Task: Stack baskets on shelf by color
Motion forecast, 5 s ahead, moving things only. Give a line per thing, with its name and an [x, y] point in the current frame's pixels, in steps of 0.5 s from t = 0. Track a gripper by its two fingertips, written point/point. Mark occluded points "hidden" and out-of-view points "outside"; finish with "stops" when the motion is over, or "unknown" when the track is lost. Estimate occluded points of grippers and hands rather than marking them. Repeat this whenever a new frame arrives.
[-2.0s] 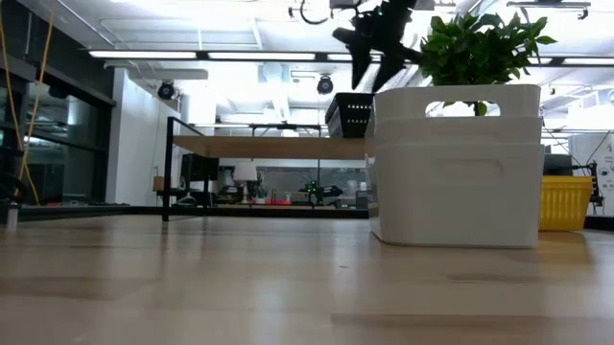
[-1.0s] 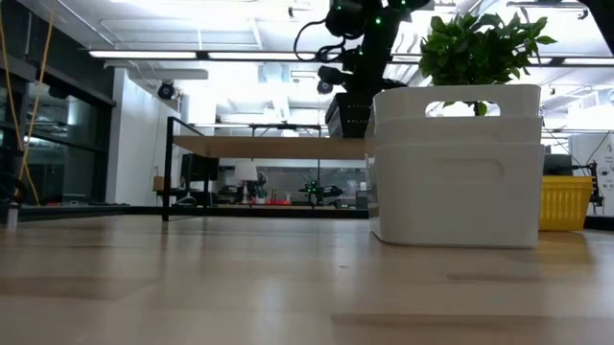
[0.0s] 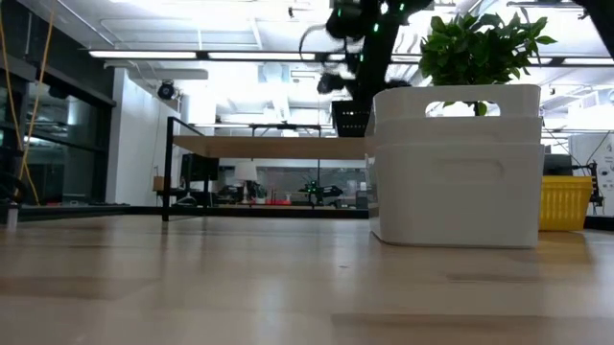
yellow slotted basket stack: [535, 203] [535, 203] [535, 203] [535, 203] [535, 203] [535, 203] [535, 203] [535, 179] [534, 138] [434, 50] [309, 27]
robot's right gripper: [357, 123]/[357, 123] [403, 61]/[403, 61] [480, 85]/[481, 85] [540, 152]/[543, 149] [537, 183]/[538, 176] [530, 185]/[530, 180] [543, 196]/[542, 189] [538, 192]/[538, 191] [535, 148]/[535, 148] outside outside

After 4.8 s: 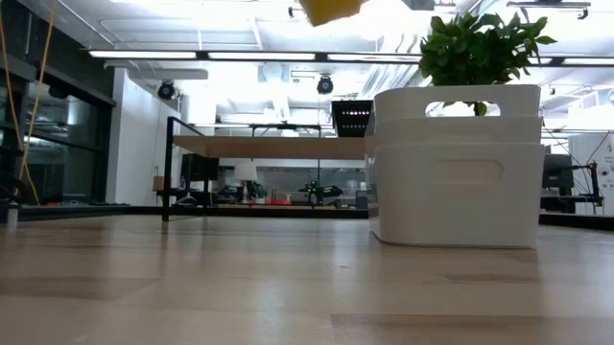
yellow slotted basket stack: [329, 2] [278, 64] [291, 103] [284, 109] [282, 112] [282, 112] [282, 112] [286, 113] [293, 114] [301, 117] [310, 119]
robot's left gripper: outside outside outside outside outside outside [223, 55]/[232, 55] [247, 121]/[248, 121] [255, 118]/[255, 118] [259, 124]/[259, 124] [263, 129]/[263, 129]
robot's right gripper: outside [281, 59]/[281, 59] [284, 98]/[285, 98] [281, 99]/[283, 99] [273, 93]/[284, 95] [292, 60]/[299, 59] [372, 48]/[373, 48] [405, 37]/[405, 37] [406, 45]/[406, 45] [402, 39]/[402, 39] [402, 39]/[402, 39]

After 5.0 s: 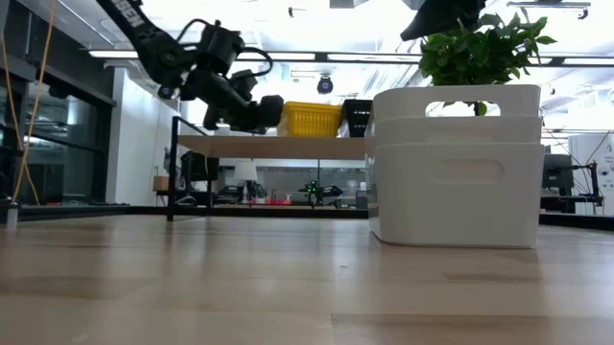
yellow slotted basket stack: [310, 119] [314, 119] [319, 120] stops
wooden shelf with black frame: [291, 165] [295, 165] [300, 166] stops
robot's left gripper: [263, 129]/[263, 129] [265, 109]/[265, 109] [267, 60]/[267, 60] [262, 62]/[262, 62] [254, 49]/[254, 49] [253, 53]/[253, 53] [253, 56]/[253, 56] stops
robot's right gripper: [402, 39]/[402, 39] [383, 28]/[383, 28] [344, 80]/[344, 80] [328, 113]/[328, 113] [332, 105]/[332, 105] [337, 108]/[337, 108] [341, 111]/[341, 111] [342, 111]/[342, 111] [343, 100]/[343, 100] [340, 107]/[340, 107] [343, 108]/[343, 108]

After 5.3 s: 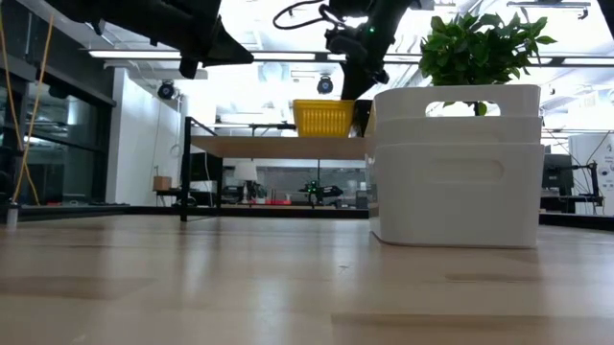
white plastic bin stack: [457, 166] [457, 166] [457, 166] [457, 166] [457, 166] [457, 166] [457, 166] [459, 166] [487, 157] [353, 30] [252, 2]
robot's left gripper: [252, 59]/[252, 59] [252, 60]/[252, 60] [250, 66]/[250, 66] [250, 66]/[250, 66] [250, 65]/[251, 65] [254, 59]/[254, 59] [256, 50]/[256, 50] [256, 47]/[256, 47] [256, 47]/[256, 47] [252, 17]/[252, 17] outside
robot's right gripper: [342, 108]/[342, 108] [345, 97]/[345, 97] [357, 68]/[357, 68] [422, 105]/[422, 105] [419, 107]/[418, 116] [414, 138]/[411, 142] [418, 150]/[413, 152] [440, 186]/[433, 184] [446, 178]/[445, 178] [359, 42]/[359, 42] outside

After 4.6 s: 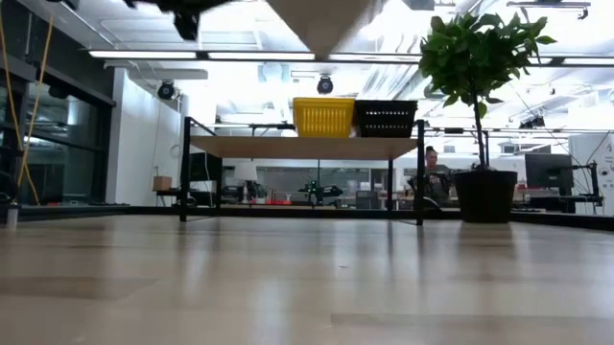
white plastic bin stack: [321, 1] [234, 3] [251, 68] [248, 82] [244, 93] stops
robot's left gripper: outside outside outside [172, 7]/[172, 7] [173, 7]/[173, 7] [173, 7]/[173, 7] [174, 12]/[174, 12] [178, 21]/[178, 21] [224, 26]/[224, 26] [256, 101]/[256, 101] [249, 101]/[249, 101]
robot's right gripper: [340, 8]/[340, 8] [273, 8]/[273, 8] [282, 79]/[282, 79] [277, 98]/[278, 98] [273, 98]/[276, 99] [279, 77]/[287, 77] [307, 61]/[307, 61] [346, 70]/[346, 70] [374, 2]/[374, 2] [381, 22]/[381, 22] [384, 11]/[384, 11]

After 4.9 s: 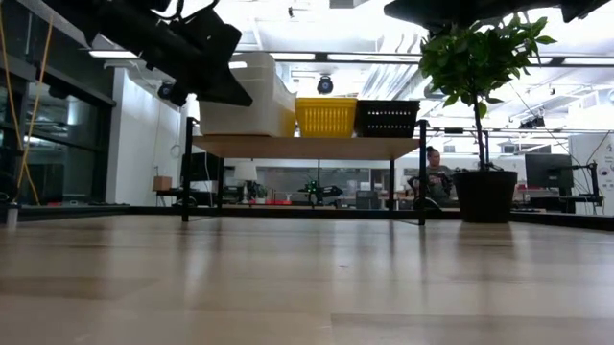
white plastic bin stack: [246, 95] [248, 96] [252, 98] [257, 101] stops
robot's left gripper: [251, 103]/[251, 103] [262, 106]/[262, 106] [273, 108]/[273, 108] [286, 109]/[286, 109] [296, 70]/[296, 70] [225, 43]/[225, 43] [176, 53]/[176, 53] [170, 81]/[170, 81] [172, 83]/[172, 83] stops
robot's right gripper: [385, 11]/[385, 11] [384, 11]/[384, 11] [384, 11]/[384, 11] [384, 11]/[384, 11] [385, 15]/[385, 15] [385, 17]/[385, 17] [386, 18]/[386, 18] [395, 19]/[395, 19] [453, 22]/[453, 22] [474, 48]/[474, 48] [472, 100]/[472, 100]

